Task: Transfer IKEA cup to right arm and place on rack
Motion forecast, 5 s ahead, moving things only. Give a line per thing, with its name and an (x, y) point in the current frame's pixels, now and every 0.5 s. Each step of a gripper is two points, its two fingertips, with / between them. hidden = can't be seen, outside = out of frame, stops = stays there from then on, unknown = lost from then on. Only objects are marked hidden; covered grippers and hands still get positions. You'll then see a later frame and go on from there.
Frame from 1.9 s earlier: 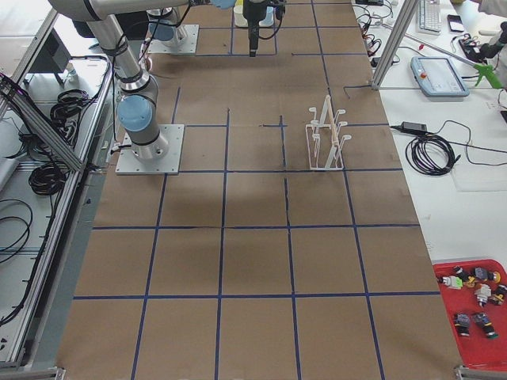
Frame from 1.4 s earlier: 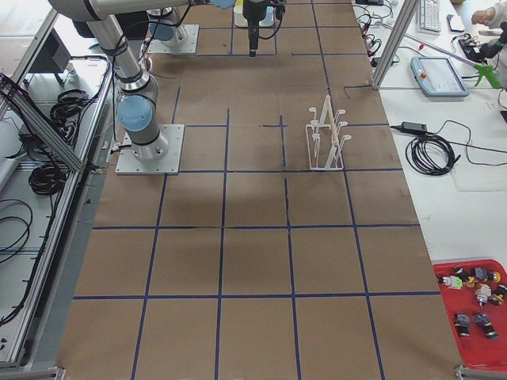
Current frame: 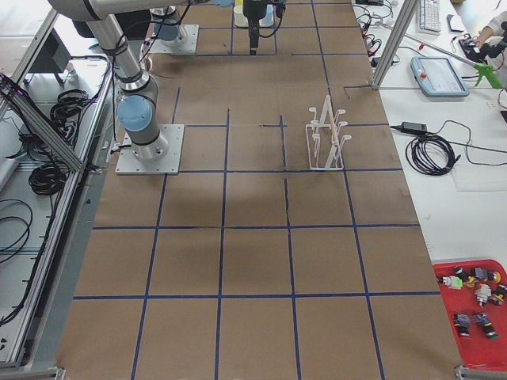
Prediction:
robot's left gripper: outside outside outside (271, 7)/(271, 16) (267, 11)/(267, 20) (263, 13)/(264, 21) (264, 12)/(265, 20) (266, 16)/(266, 19) (270, 11)/(270, 12) outside outside

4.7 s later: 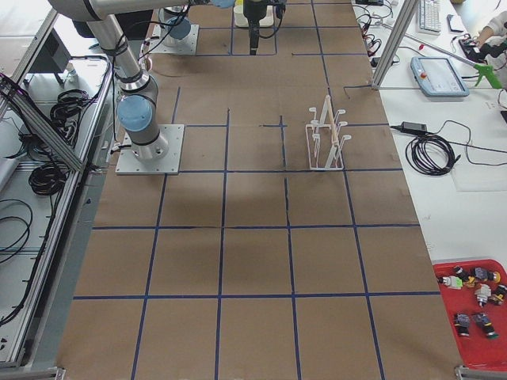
light blue cup: hidden hidden hidden (318, 8) (306, 12) (294, 17) (292, 21) (290, 26) stops
robot's left gripper: outside outside outside (315, 10)/(315, 10) (301, 18)/(300, 18) (290, 19)/(290, 19) (287, 26)/(286, 26) (285, 31)/(284, 31) stops
robot's right gripper: (253, 39)/(253, 55) (265, 28)/(266, 47) (271, 29)/(271, 51) (281, 25)/(277, 48) (284, 31)/(276, 52) (281, 32)/(273, 53) (286, 43)/(275, 62) (284, 31)/(274, 51) (285, 32)/(276, 51) (289, 32)/(278, 51) (292, 28)/(282, 47)

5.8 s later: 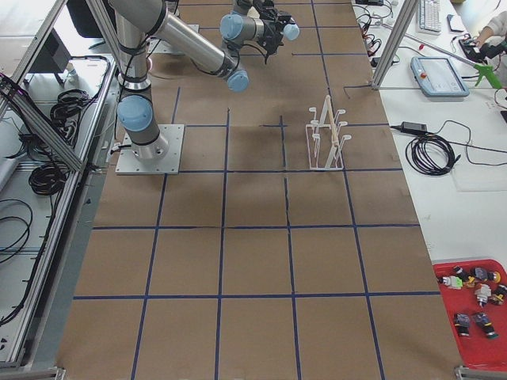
light blue cup: (289, 28) (289, 28) (289, 28) (289, 29) (289, 30) (290, 31) (291, 33) (293, 36) (304, 44) (315, 52) (325, 61)
robot's left gripper: (285, 29)/(284, 29) (285, 29)/(284, 29) (285, 29)/(284, 29) (285, 29)/(284, 29) (287, 28)/(283, 28) (292, 21)/(282, 20) (292, 14)/(282, 13) (294, 9)/(286, 8) (303, 6)/(299, 5) (303, 7)/(305, 9) outside/(295, 1)
robot's right gripper: (294, 25)/(283, 44) (294, 22)/(284, 41) (296, 22)/(286, 41) (296, 25)/(288, 41) (296, 26)/(289, 40) (296, 26)/(289, 39) (296, 28)/(289, 41) (299, 30)/(292, 43) (312, 34)/(306, 50) (321, 43)/(320, 60) (330, 57)/(332, 72)

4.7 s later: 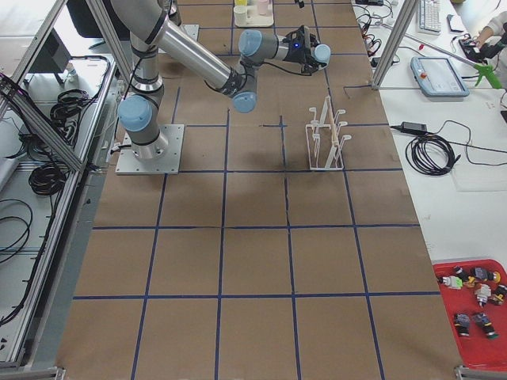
light blue cup: (320, 55) (330, 66) (341, 76) (345, 85) (346, 93) (347, 101) (345, 105) (343, 112) (341, 119) stops
robot's left gripper: (299, 2)/(303, 7) outside outside outside outside outside outside outside outside outside outside/(240, 8)
robot's right gripper: (325, 49)/(327, 65) (334, 61)/(337, 76) (345, 69)/(349, 82) (354, 80)/(359, 92) (353, 91)/(358, 103) (351, 95)/(356, 107) (349, 98)/(353, 111) (346, 95)/(352, 111) (346, 89)/(353, 106) (349, 68)/(356, 86) (338, 43)/(346, 62)

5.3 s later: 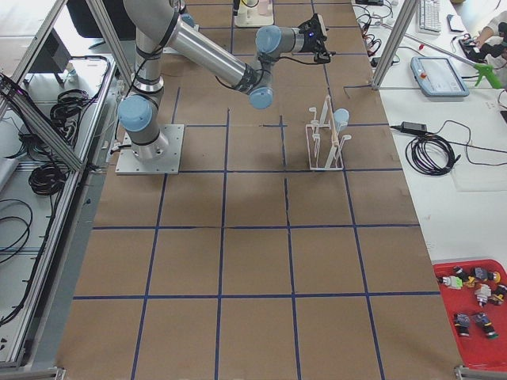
cream white cup: (241, 16) (241, 16) (241, 16) (242, 13) (244, 8) (246, 2) hidden hidden hidden hidden (299, 9)
robot's left gripper: (238, 7)/(237, 16) (241, 9)/(240, 17) (243, 11)/(243, 20) (243, 13)/(243, 21) (242, 15)/(242, 18) (247, 5)/(247, 5) outside outside outside outside (299, 10)/(299, 10)
robot's right gripper: (328, 32)/(335, 54) (315, 29)/(317, 52) (312, 30)/(312, 53) (311, 32)/(309, 55) (311, 33)/(309, 56) (311, 33)/(308, 57) (311, 33)/(308, 56) (311, 33)/(308, 56) (309, 29)/(305, 52) (309, 21)/(303, 43) (311, 15)/(304, 36)

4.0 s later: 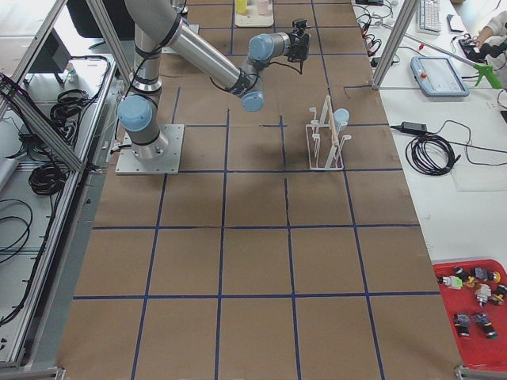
cream white cup: hidden hidden (299, 9) (296, 11) (291, 14) (289, 17) (292, 18) stops
robot's left gripper: outside outside (298, 10)/(298, 10) (281, 13)/(280, 13) (280, 16)/(280, 16) (284, 18)/(284, 18) stops
robot's right gripper: (309, 29)/(305, 52) (309, 20)/(303, 43) (312, 15)/(304, 36) (311, 19)/(303, 38) (307, 24)/(299, 42) (303, 22)/(295, 40) (303, 19)/(295, 37) stops

